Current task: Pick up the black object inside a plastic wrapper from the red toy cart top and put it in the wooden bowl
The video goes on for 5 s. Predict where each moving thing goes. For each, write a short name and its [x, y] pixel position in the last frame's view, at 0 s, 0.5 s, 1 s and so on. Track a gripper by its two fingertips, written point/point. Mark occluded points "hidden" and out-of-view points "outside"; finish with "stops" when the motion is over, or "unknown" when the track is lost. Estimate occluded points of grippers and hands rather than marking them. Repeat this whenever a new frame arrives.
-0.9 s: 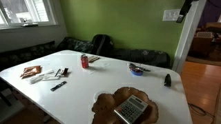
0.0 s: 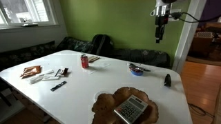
black object in clear plastic wrapper: [139, 68] [139, 68] [139, 68] [139, 68] [129, 61] [119, 54] [114, 51] [119, 55] [129, 63] [129, 71] [123, 84]
gripper: [161, 40]/[158, 43] [147, 58]/[145, 62] [144, 65]/[141, 69] [142, 67]/[141, 68] [139, 63]/[139, 63] [125, 48]/[125, 48] [116, 50]/[116, 50] [122, 55]/[122, 55] [137, 66]/[137, 66] [134, 68]/[134, 68] [125, 81]/[125, 81]

